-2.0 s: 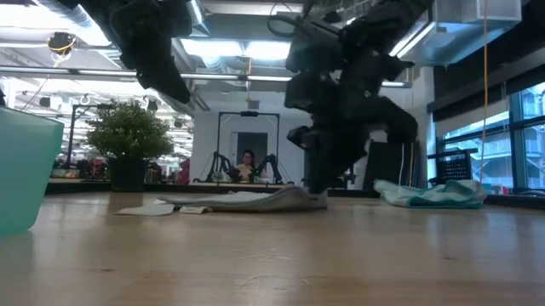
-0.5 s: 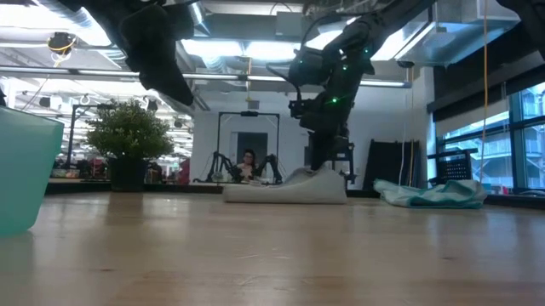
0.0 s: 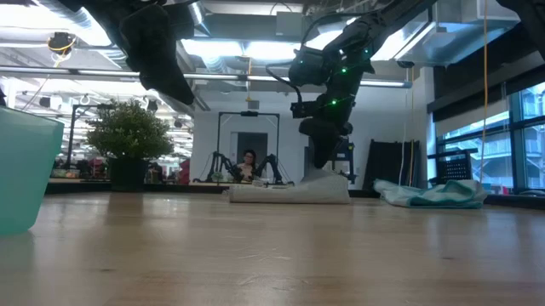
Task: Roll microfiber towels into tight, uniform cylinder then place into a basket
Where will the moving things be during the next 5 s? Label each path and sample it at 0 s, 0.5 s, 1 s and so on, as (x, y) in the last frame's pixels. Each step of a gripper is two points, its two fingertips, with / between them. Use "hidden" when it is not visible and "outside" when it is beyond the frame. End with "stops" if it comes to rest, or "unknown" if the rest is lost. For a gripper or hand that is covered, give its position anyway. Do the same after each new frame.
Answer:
robot's left gripper: (192, 103)/(192, 100) (197, 105)/(198, 102) (223, 133)/(225, 131) (226, 145)/(228, 144) (225, 146)/(227, 144) (225, 147)/(226, 145) (225, 147)/(226, 145) (224, 146)/(225, 144) (224, 159)/(221, 159) (222, 168)/(219, 168) (221, 168)/(219, 169)
robot's right gripper: (317, 168)/(319, 167) (325, 153)/(328, 158) (330, 168)/(325, 173) (343, 200)/(337, 203) (346, 186)/(336, 195) (342, 173)/(331, 178) (357, 205)/(345, 206) (346, 210)/(341, 210) (343, 208)/(342, 208) (330, 173)/(330, 174) (322, 163)/(322, 164)

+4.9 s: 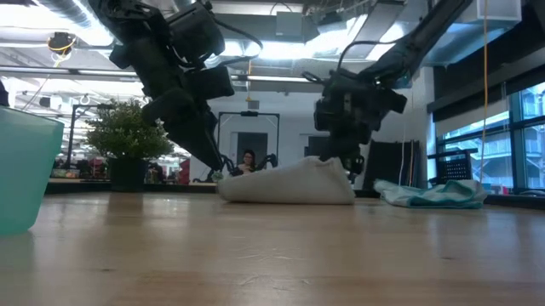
robot's left gripper: (222, 168)/(219, 168) (227, 168)/(225, 169) (248, 189)/(245, 191) (247, 180)/(247, 183) (243, 170)/(243, 173) (241, 176)/(239, 179) (238, 185)/(236, 188) (233, 195)/(233, 196) (240, 173)/(240, 173) (241, 163)/(241, 163) (247, 160)/(247, 160)
robot's right gripper: (322, 161)/(322, 162) (322, 165)/(323, 165) (322, 164)/(322, 165) (322, 164)/(322, 165) (322, 165)/(322, 166) (322, 165)/(322, 166) (322, 166)/(322, 166) (322, 166)/(322, 166) (324, 168)/(324, 168) (329, 179)/(329, 180) (335, 190)/(335, 190)

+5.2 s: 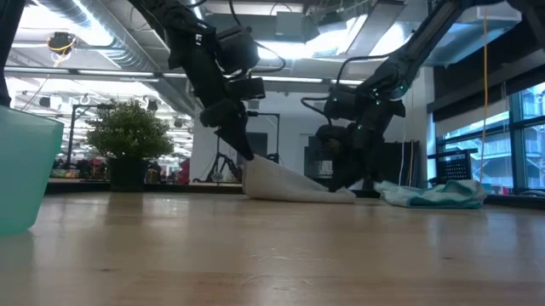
white microfiber towel: (288, 184) (291, 187) (295, 192) (298, 192) (301, 193) (302, 193) (301, 193) (297, 193) (293, 194) stops
robot's left gripper: (250, 158)/(250, 158) (253, 165)/(253, 165) (255, 189)/(255, 189) (255, 195)/(255, 195) (254, 197)/(254, 197) (254, 198)/(254, 198) (253, 197)/(254, 197) (258, 167)/(259, 169) (254, 141)/(255, 142) stops
robot's right gripper: (338, 199)/(338, 199) (339, 204)/(340, 204) (339, 204)/(339, 205) (331, 198)/(337, 203) (332, 164)/(337, 172) (327, 174)/(326, 178) (331, 195)/(330, 200) (329, 194)/(329, 199) (330, 195)/(326, 200) (330, 181)/(325, 185) (341, 196)/(334, 195)

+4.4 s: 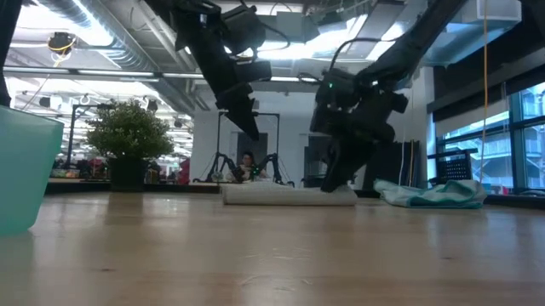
white microfiber towel: (290, 195) (289, 195) (288, 195) (291, 195) (297, 189) (298, 181) (301, 185) (305, 189) (308, 193) stops
robot's left gripper: (258, 138)/(259, 139) (258, 139)/(258, 139) (258, 140)/(258, 140) (255, 141)/(255, 141) (255, 141)/(255, 141) (252, 143)/(252, 143) (249, 144)/(249, 144) (269, 157)/(268, 158) (268, 196)/(268, 198) (265, 201)/(264, 203) (264, 202)/(263, 203)
robot's right gripper: (328, 187)/(323, 191) (339, 193)/(331, 191) (340, 205)/(333, 203) (341, 206)/(340, 206) (339, 170)/(338, 171) (337, 159)/(337, 160) (339, 181)/(340, 183) (343, 189)/(344, 190) (343, 190)/(344, 191) (342, 172)/(344, 175) (351, 136)/(353, 139)

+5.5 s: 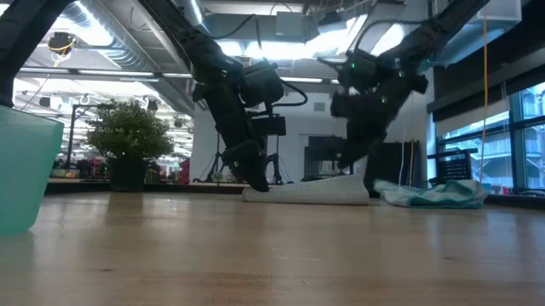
white microfiber towel: (308, 191) (307, 193) (298, 194) (290, 194) stops
robot's left gripper: (263, 201)/(262, 202) (263, 200)/(262, 201) (259, 174)/(258, 174) (258, 171)/(257, 172) (259, 171)/(259, 171) (264, 168)/(265, 167) (265, 171)/(267, 172) (270, 185)/(272, 188) (275, 198)/(278, 202) (273, 199)/(277, 203) (273, 201)/(274, 205)
robot's right gripper: (340, 168)/(340, 169) (347, 202)/(347, 203) (337, 198)/(337, 199) (331, 194)/(331, 195) (330, 194)/(330, 195) stops

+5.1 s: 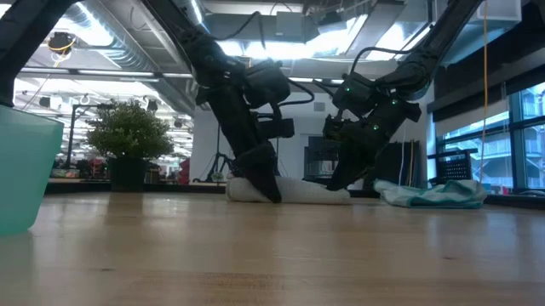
white microfiber towel: (286, 191) (275, 189) (261, 184) (247, 180) (229, 140) (190, 97) (119, 68) (48, 38) hidden hidden hidden
robot's left gripper: (272, 202)/(273, 206) (264, 202)/(265, 203) (256, 191)/(256, 191) (242, 188)/(242, 188) (232, 142)/(232, 141) (182, 83)/(182, 80) (92, 10)/(88, 4) outside outside outside outside
robot's right gripper: (328, 191)/(328, 192) (328, 191)/(328, 192) (315, 180)/(315, 181) (312, 166)/(312, 168) (326, 118)/(326, 120) (329, 88)/(328, 90) (323, 54)/(320, 57) (334, 13)/(329, 17) (341, 1)/(336, 6) stops

